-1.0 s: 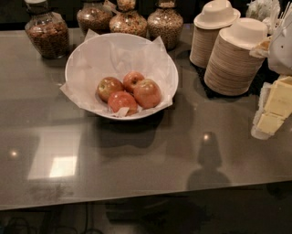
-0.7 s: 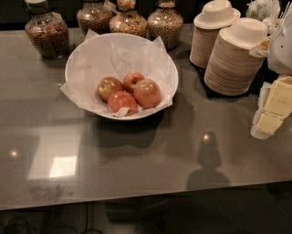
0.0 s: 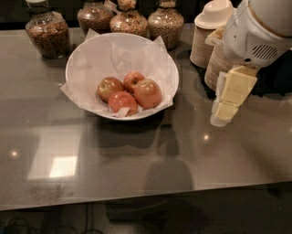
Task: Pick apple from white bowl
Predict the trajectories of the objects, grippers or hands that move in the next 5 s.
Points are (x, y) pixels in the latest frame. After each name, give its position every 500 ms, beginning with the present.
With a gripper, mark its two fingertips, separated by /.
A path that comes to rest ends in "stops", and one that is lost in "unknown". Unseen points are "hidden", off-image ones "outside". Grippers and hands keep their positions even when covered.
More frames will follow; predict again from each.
robot gripper with yellow fingers: (218, 122)/(208, 42) (199, 118)/(187, 39) (194, 117)/(185, 38) (173, 109)/(168, 34) (162, 100)/(159, 35) (154, 94)/(151, 38) (150, 94)/(147, 44) (146, 97)/(144, 52) (144, 106)/(143, 64) (144, 110)/(145, 70) (143, 112)/(145, 73)

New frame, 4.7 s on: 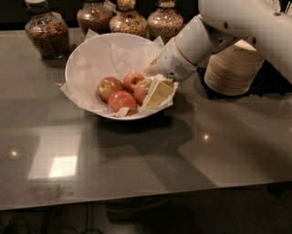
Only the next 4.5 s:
large red apple: (147, 94) (147, 94) (147, 94) (146, 94) (146, 94) (146, 94) (144, 94) (140, 88) (137, 77) (134, 63)
robot gripper with yellow fingers: (144, 112)/(146, 72) (143, 112)/(145, 74) (142, 112)/(144, 76) (142, 112)/(144, 79) (142, 112)/(143, 83) (142, 111)/(142, 86) (141, 110)/(141, 86) (137, 103)/(138, 78) (135, 93)/(137, 66) (133, 81)/(134, 51)

